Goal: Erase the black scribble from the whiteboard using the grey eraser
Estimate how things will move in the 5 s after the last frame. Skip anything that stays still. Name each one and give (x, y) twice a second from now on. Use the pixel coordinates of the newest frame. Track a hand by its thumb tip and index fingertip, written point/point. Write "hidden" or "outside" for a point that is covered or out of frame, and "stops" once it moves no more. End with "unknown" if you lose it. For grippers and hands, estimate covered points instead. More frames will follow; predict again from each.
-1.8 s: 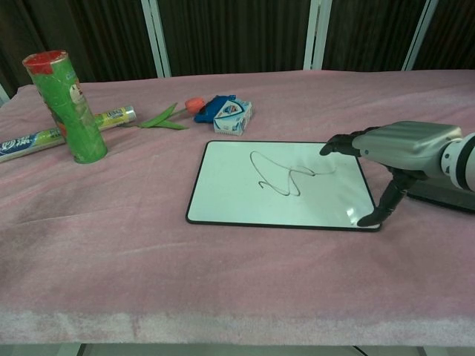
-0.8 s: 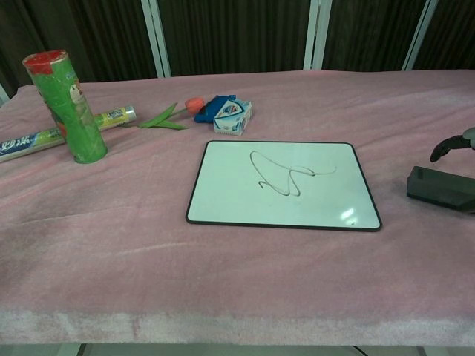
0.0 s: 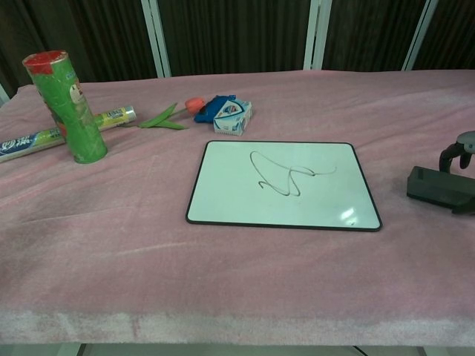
grey eraser: (447, 191) (446, 193) (442, 179) (401, 155) (339, 153) (310, 171) (279, 174) (264, 169) (288, 158) (325, 162) (312, 164)
right robot hand: (453, 211)/(445, 176) (447, 209)/(450, 178) (442, 195)/(447, 164) (396, 171)/(406, 140) (333, 169)/(343, 138) (303, 186)/(313, 156) (272, 191)/(283, 160) (256, 185)/(268, 155) (281, 174)/(292, 145) (319, 178)/(327, 148) (306, 180)/(313, 149)

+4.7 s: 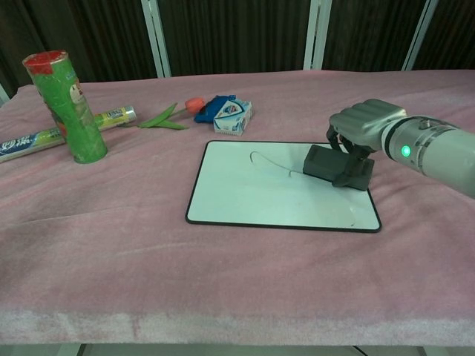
grey eraser: (338, 168) (294, 161) (266, 157) (253, 156) (275, 142) (264, 148) (254, 159) (280, 148) (358, 137) (410, 151) (416, 162)
right robot hand: (333, 185)/(338, 153) (288, 177)/(295, 147) (260, 172)/(269, 143) (248, 172)/(256, 142) (270, 157)/(278, 128) (260, 163)/(266, 134) (252, 175)/(255, 145) (277, 166)/(281, 133) (351, 154)/(358, 122) (402, 166)/(407, 134) (420, 171)/(404, 128)

